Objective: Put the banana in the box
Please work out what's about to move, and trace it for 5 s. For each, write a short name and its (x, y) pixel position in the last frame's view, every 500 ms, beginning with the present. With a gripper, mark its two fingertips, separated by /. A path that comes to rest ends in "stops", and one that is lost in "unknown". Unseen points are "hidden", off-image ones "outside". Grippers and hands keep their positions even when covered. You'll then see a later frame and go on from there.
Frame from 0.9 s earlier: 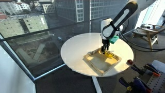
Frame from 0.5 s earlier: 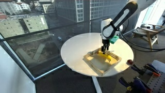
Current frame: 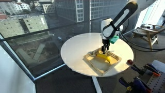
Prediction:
gripper: (108, 50)/(104, 53) (108, 49)/(104, 53) (108, 48)/(104, 51) (109, 45)/(105, 49) (110, 44)/(106, 47) (112, 43)/(107, 46) (114, 42)/(109, 46) (117, 42)/(112, 45) (119, 40)/(114, 44) (120, 40)/(115, 43) (121, 39)/(116, 42)

